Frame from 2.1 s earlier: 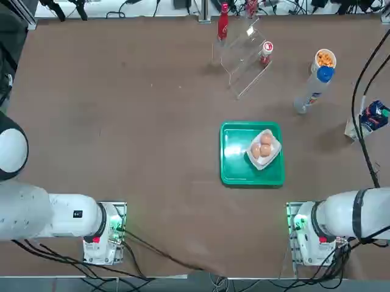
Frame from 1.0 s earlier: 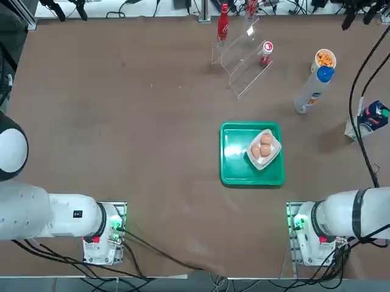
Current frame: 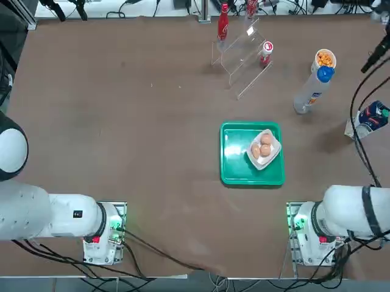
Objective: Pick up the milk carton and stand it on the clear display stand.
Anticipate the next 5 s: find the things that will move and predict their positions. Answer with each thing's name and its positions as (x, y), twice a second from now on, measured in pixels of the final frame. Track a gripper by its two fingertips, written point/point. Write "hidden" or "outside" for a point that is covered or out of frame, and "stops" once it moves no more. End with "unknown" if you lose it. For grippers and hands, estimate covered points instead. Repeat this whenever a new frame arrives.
blue and white milk carton: (367, 120) (367, 120) (367, 120) (367, 120) (367, 120) (367, 120) (367, 120) (367, 120) (368, 119) (370, 101) (372, 78)
right gripper: (363, 72)/(372, 62) (372, 88)/(379, 71) (376, 98)/(381, 79) (379, 106)/(381, 86) (379, 113)/(381, 93) (378, 118)/(380, 98) (376, 121)/(380, 101) (377, 120)/(380, 105) (378, 118)/(380, 107) (380, 97)/(382, 88) (383, 71)/(385, 61)

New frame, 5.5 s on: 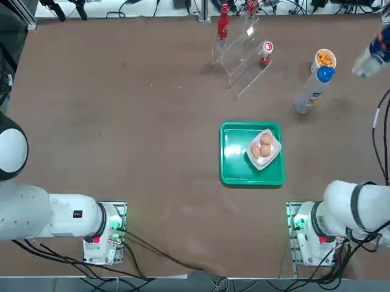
blue and white milk carton: (375, 54) (341, 30) (310, 23) (284, 28) (269, 33) (259, 35) (255, 35) (253, 35) stops
right gripper: (386, 44)/(388, 34) (352, 18)/(350, 9) (320, 13)/(317, 5) (292, 18)/(287, 10) (274, 23)/(271, 16) (263, 26)/(259, 18) (259, 25)/(255, 19) (256, 25)/(252, 18) (255, 25)/(251, 18) (254, 25)/(248, 18) (255, 21)/(246, 14)

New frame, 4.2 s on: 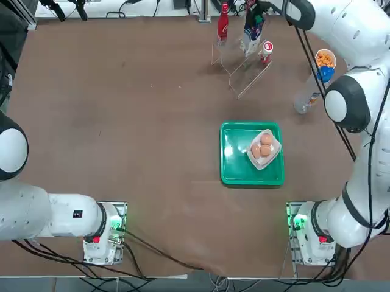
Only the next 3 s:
right gripper: (253, 25)/(249, 18) (254, 25)/(246, 18) (257, 17)/(247, 11) outside outside outside (331, 9)/(353, 6)

